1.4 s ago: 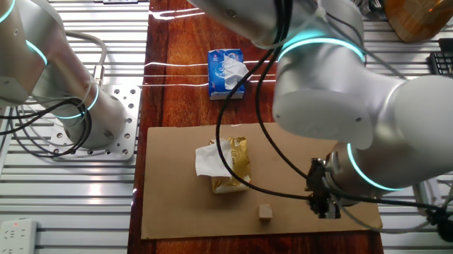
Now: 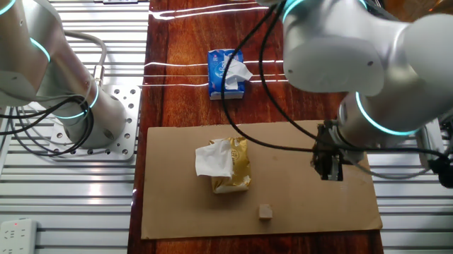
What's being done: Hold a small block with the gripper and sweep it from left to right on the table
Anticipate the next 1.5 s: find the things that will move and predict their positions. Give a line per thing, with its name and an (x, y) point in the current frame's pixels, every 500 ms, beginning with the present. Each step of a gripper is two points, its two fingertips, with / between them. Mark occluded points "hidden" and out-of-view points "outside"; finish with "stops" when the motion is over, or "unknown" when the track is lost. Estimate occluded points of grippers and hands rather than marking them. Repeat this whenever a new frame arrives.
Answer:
gripper: (315, 164)/(315, 164) (319, 155)/(319, 155) (323, 149)/(323, 149) (323, 149)/(323, 149)

